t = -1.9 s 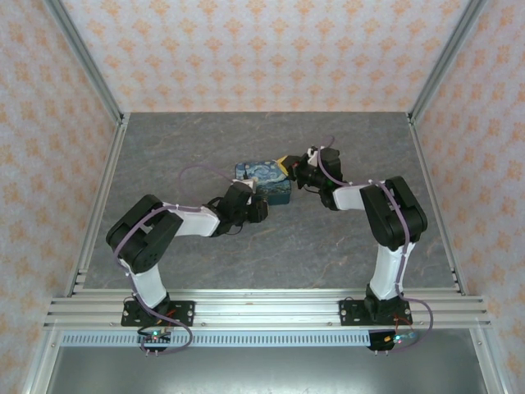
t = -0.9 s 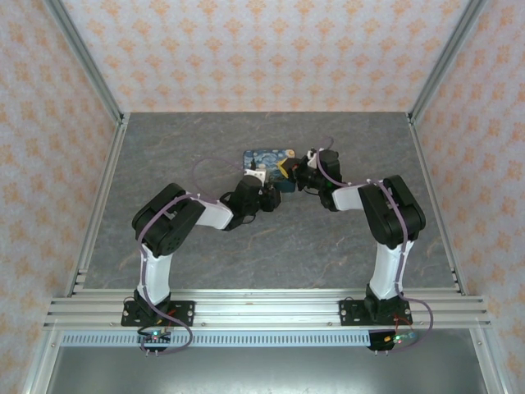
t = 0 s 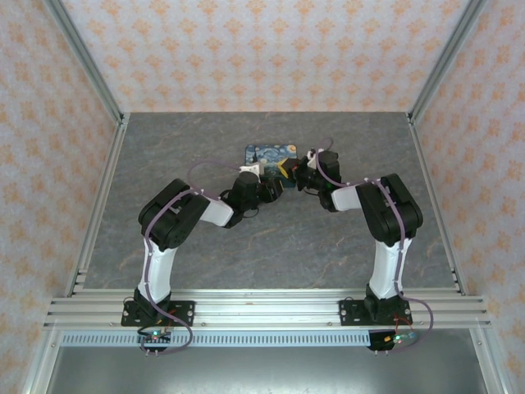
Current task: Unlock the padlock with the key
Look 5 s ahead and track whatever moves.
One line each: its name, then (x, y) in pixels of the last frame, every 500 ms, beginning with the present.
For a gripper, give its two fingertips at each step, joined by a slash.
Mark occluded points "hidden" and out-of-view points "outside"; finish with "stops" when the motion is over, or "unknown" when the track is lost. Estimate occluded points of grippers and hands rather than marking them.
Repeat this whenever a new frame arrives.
blue Starry Night tin box: (272, 167) (273, 162) (273, 162) (273, 162) (273, 163) (273, 175) (273, 178) stops
small padlock: hidden (275, 177) (275, 177) (275, 177) (275, 178) (279, 192) (280, 195) (281, 197) hidden (275, 195) (276, 194)
small silver key: (276, 164) (275, 163) (274, 161) (271, 120) (265, 130) (255, 148) (265, 147) (273, 148) (276, 155) (277, 149) (280, 158)
robot's left gripper: (272, 187)/(280, 185) (276, 187)/(280, 186) (268, 191)/(279, 188) (257, 196)/(272, 193) (254, 198)/(270, 195) (253, 199)/(269, 196) (249, 206)/(265, 204) (261, 209)/(278, 209) (264, 205)/(280, 204) (261, 205)/(279, 206) (265, 202)/(282, 205)
robot's right gripper: (279, 165)/(279, 165) (279, 164)/(279, 164) (278, 158)/(278, 158) (274, 122)/(274, 122) (265, 132)/(265, 132) (257, 152)/(257, 152) (262, 155)/(262, 155) (277, 148)/(277, 148) (280, 156)/(280, 156) (281, 151)/(281, 151) (285, 162)/(285, 162)

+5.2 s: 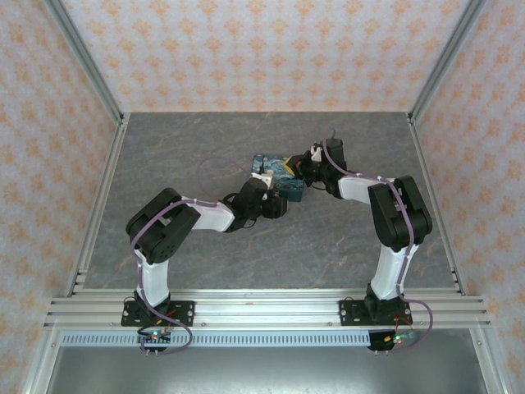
robot's left gripper: (268, 200)/(284, 203) (271, 198)/(287, 203) (275, 196)/(290, 199) (280, 192)/(293, 193) (280, 193)/(295, 194) (285, 191)/(296, 189) (286, 195)/(295, 192) (285, 194)/(293, 190) (284, 194)/(289, 190) (283, 193)/(287, 190) (284, 192)/(285, 191)

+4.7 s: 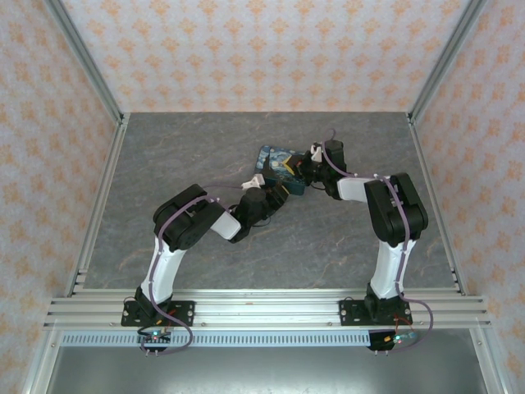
blue Starry Night tin box: (282, 170) (281, 170) (282, 172) (285, 177) (290, 182) stops
small padlock: (280, 185) (280, 185) (278, 187) (279, 192) stops
small silver key: (281, 163) (281, 162) (287, 175) (292, 196) (294, 212) (296, 211) (295, 207) (295, 204) stops
robot's left gripper: (283, 193)/(286, 191) (284, 192)/(285, 192) (281, 196)/(282, 196) (282, 200)/(282, 200) (285, 204)/(285, 204) (284, 202)/(284, 201) (285, 197)/(285, 197) stops
robot's right gripper: (284, 164)/(284, 164) (284, 162)/(284, 162) (291, 160)/(291, 160) (299, 198)/(299, 198) (299, 215)/(299, 215) (303, 211)/(303, 211) (299, 208)/(299, 208) (300, 205)/(300, 205) (297, 202)/(297, 202) stops

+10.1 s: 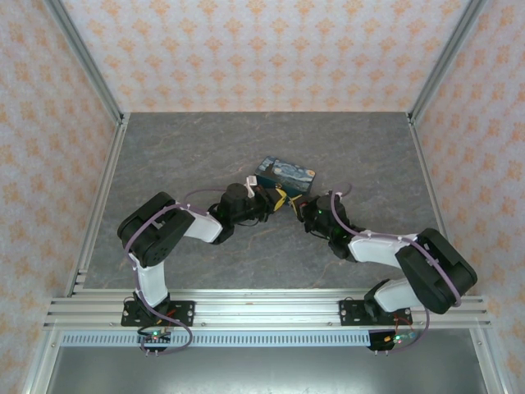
blue Starry Night tin box: (285, 181) (284, 180) (282, 179) (283, 179) (280, 178) (277, 176) stops

